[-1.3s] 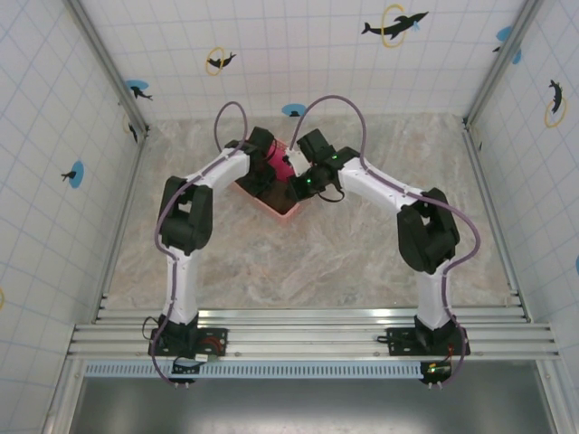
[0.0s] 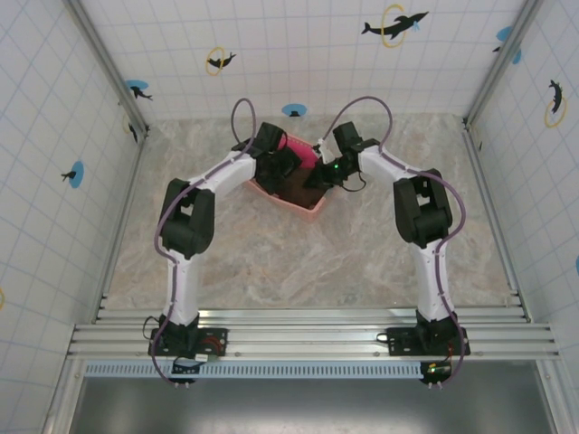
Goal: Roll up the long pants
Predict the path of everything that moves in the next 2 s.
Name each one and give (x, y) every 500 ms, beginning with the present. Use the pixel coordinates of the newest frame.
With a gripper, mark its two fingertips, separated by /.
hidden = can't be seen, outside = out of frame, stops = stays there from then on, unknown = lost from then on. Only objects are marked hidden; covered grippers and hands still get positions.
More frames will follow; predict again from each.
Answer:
rolled brown pants: (289, 184) (293, 180) (301, 176) stops
robot's left gripper: (279, 187)/(298, 166) (246, 178)/(266, 156) (169, 182)/(200, 167) (156, 226)/(189, 221) (186, 200)/(216, 204)
robot's right gripper: (307, 186)/(307, 186) (309, 185)/(309, 185) (312, 135)/(335, 130) (392, 215)/(423, 208) (398, 207)/(432, 203)

